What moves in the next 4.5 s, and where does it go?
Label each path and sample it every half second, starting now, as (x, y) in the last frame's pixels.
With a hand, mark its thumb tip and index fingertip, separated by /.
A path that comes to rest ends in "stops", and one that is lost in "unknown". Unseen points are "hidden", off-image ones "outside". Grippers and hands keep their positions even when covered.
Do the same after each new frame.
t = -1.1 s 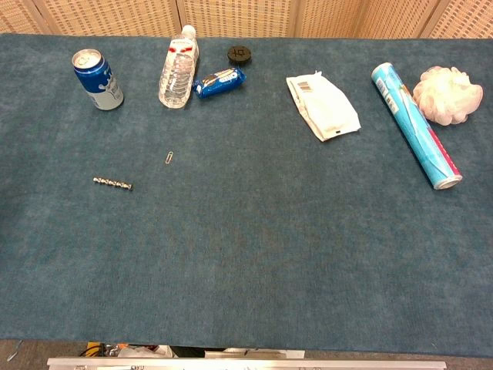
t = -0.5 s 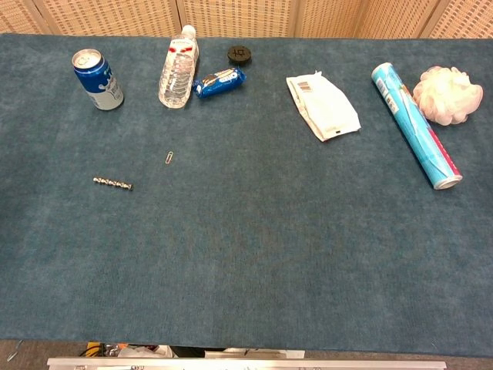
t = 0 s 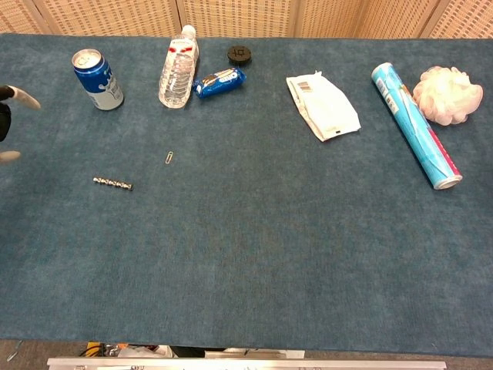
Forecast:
silver magnetic bead rod: (113, 183) (113, 183) (113, 183) (113, 183) (113, 183) (113, 184) (112, 184) (111, 182) (111, 172) (112, 150)
five-fingered robot hand: (18, 155)/(39, 107) (58, 170)/(72, 142) (83, 174)/(91, 160) (91, 181)/(96, 169) (97, 184)/(101, 174) (100, 184)/(103, 176) (101, 187)/(103, 178) (100, 186)/(102, 178) (98, 174)/(99, 167) (100, 150)/(102, 143)

